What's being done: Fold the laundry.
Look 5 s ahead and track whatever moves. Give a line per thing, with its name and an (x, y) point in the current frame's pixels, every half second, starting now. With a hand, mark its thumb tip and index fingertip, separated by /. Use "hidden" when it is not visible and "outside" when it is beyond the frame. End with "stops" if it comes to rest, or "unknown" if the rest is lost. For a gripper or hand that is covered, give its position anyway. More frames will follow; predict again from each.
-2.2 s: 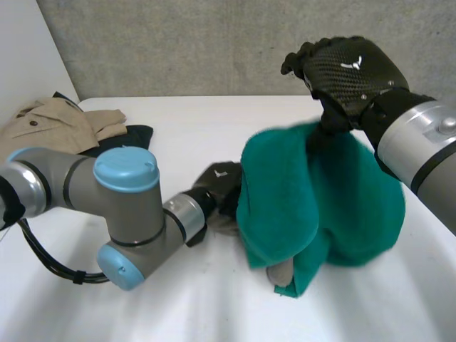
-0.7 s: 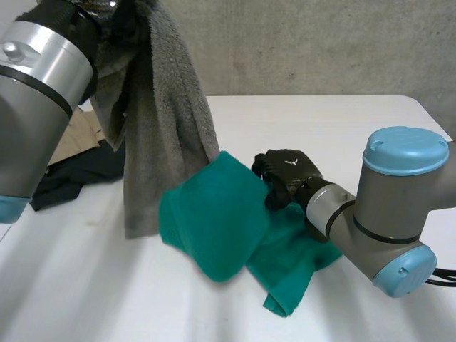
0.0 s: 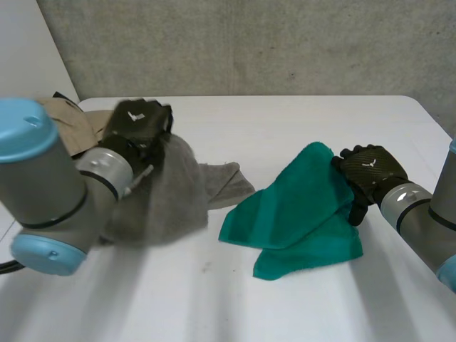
green towel: (298, 217) (298, 217) (298, 217) (299, 218) (306, 219) (290, 203) (275, 163) (268, 160) (262, 199) (242, 203) (246, 204)
gray towel: (171, 192) (68, 82) (60, 103) (53, 120) stops
left robot hand: (161, 150)/(170, 130) outside outside (254, 244)/(276, 189) (259, 234)/(273, 206) (215, 163)/(227, 136) (163, 118)/(173, 94) (141, 134)/(150, 115) (152, 184)/(161, 165) (148, 170)/(157, 151) (146, 170)/(153, 152)
right robot hand: (353, 222)/(334, 162) (351, 224)/(331, 164) (350, 226)/(329, 167) (348, 228)/(328, 170) (349, 226)/(330, 167) (363, 262)/(332, 198) (377, 189)/(355, 143) (371, 151)/(356, 118) (340, 205)/(320, 164) (315, 246)/(291, 197) (337, 211)/(318, 178)

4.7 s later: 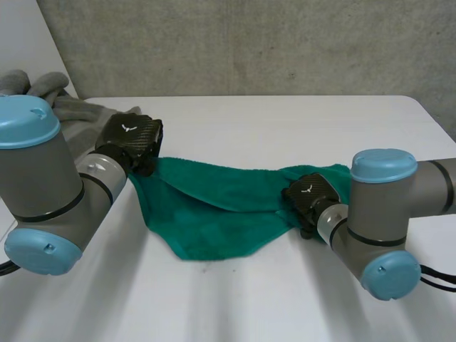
green towel: (242, 203) (249, 204) (253, 170) (253, 114) (256, 173) (261, 170) (258, 159) (259, 121) (260, 84) (254, 122) (265, 209)
left robot hand: (150, 171)/(157, 153) (143, 169)/(151, 152) (133, 143)/(141, 124) (127, 110)/(134, 89) (144, 177)/(152, 156) (139, 161)/(148, 140) (136, 150)/(144, 129) (122, 85)/(129, 66) (109, 21)/(114, 4) (153, 167)/(160, 146) (147, 256)/(155, 239)
right robot hand: (306, 235)/(284, 194) (359, 195)/(340, 168) (390, 142)/(374, 122) (387, 113)/(367, 85) (381, 230)/(348, 177) (374, 227)/(361, 184) (374, 189)/(364, 172) (401, 110)/(393, 91) (427, 30)/(422, 11) (372, 164)/(358, 140) (423, 251)/(399, 223)

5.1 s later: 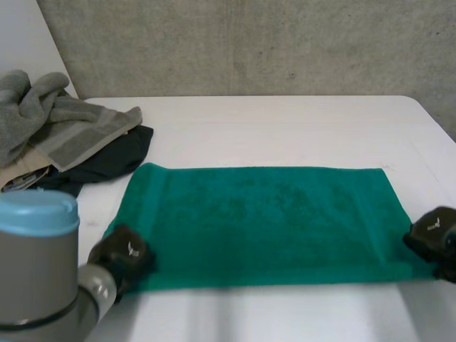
green towel: (267, 225) (276, 203) (267, 197) (266, 198) (264, 201) (263, 204) (258, 203) (241, 200) (230, 209) stops
left robot hand: (146, 278)/(154, 262) (164, 168)/(171, 145) (166, 162)/(174, 129) (162, 183)/(172, 146) (161, 186)/(174, 139) (160, 189)/(177, 131) (187, 196)/(207, 137) (159, 191)/(178, 128) (191, 198)/(210, 131) (195, 233)/(215, 173) (200, 182)/(239, 112)
right robot hand: (436, 272)/(410, 244) (394, 182)/(377, 150) (394, 187)/(379, 143) (383, 219)/(368, 179) (335, 212)/(312, 166) (286, 205)/(257, 153) (317, 232)/(301, 195) (233, 207)/(213, 173) (260, 201)/(240, 138) (266, 231)/(252, 177) (288, 222)/(278, 164)

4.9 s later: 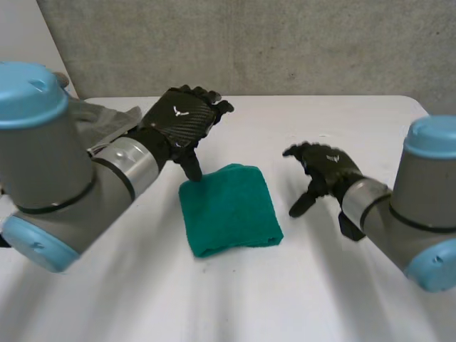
green towel: (230, 211) (229, 210) (242, 195) (339, 150) (419, 148) (419, 153) stops
gray towel: (53, 120) (53, 120) (53, 120) (53, 120) (53, 120) (53, 120) (54, 120) (55, 119) (66, 97) (88, 84) (111, 125)
khaki shorts: (51, 137) (51, 137) (51, 137) (51, 137) (51, 137) (51, 137) (51, 137) (51, 138) (63, 122) (80, 114) (81, 154)
left robot hand: (195, 178)/(232, 108) (214, 193)/(260, 123) (214, 197)/(261, 127) (215, 202)/(261, 133) (220, 209)/(268, 139) (226, 206)/(276, 132) (221, 185)/(270, 105) (115, 157)/(141, 114) (52, 90)/(64, 74) (44, 42)/(52, 15) (53, 93)/(64, 38)
right robot hand: (294, 213)/(284, 154) (266, 244)/(258, 192) (270, 209)/(269, 175) (366, 151)/(370, 126) (449, 161)/(452, 132) (446, 173)/(442, 130) outside outside (316, 225)/(281, 167) (323, 225)/(291, 166) (326, 228)/(294, 169)

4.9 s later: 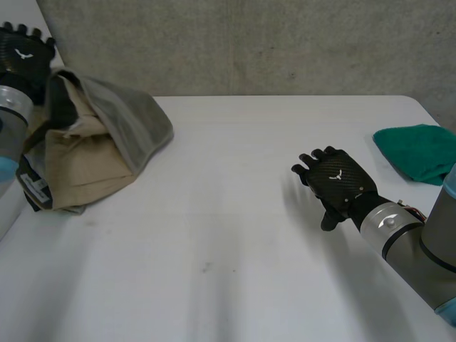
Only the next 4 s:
gray towel: (107, 123) (128, 133) (139, 161) (188, 184) (236, 208) (236, 209) (252, 203) (268, 214) (265, 223)
khaki shorts: (80, 151) (85, 165) (85, 178) (100, 178) (115, 178) (116, 176) (118, 174) (120, 172) (124, 169)
left robot hand: (41, 94)/(51, 41) (98, 91)/(113, 25) (118, 140)/(136, 91) (199, 149)/(221, 84) (281, 157)/(306, 77) (202, 170)/(225, 114) (214, 153)/(234, 117) (232, 165)/(247, 112) (182, 190)/(193, 141)
right robot hand: (326, 227)/(294, 168) (326, 231)/(294, 172) (325, 236)/(293, 179) (342, 225)/(317, 167) (359, 214)/(341, 154) (357, 217)/(337, 157) (356, 221)/(336, 161) stops

